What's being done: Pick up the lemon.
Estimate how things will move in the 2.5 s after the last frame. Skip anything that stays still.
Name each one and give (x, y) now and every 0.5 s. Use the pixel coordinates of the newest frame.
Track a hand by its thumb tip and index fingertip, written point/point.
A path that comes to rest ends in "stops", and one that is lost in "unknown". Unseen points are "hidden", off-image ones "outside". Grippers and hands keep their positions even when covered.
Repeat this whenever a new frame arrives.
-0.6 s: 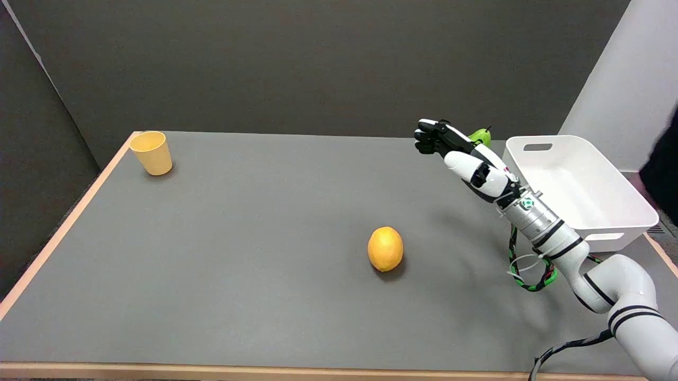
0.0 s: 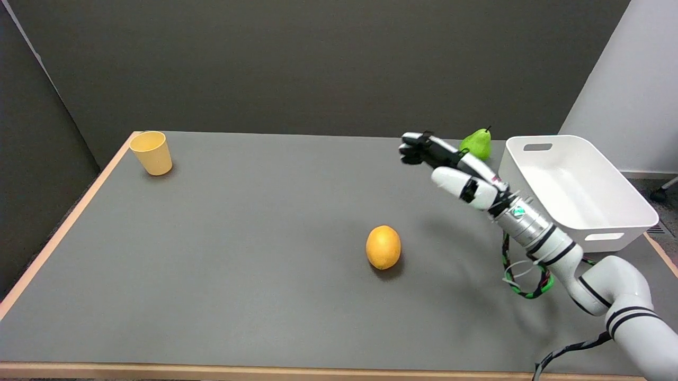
yellow lemon: (385, 249) (382, 253) (380, 258) (379, 268) stops
five-fingered robot hand: (433, 175)/(404, 137) (396, 222)/(369, 188) (366, 261)/(342, 230) (364, 265)/(340, 234) (366, 266)/(341, 232) (369, 276)/(342, 240)

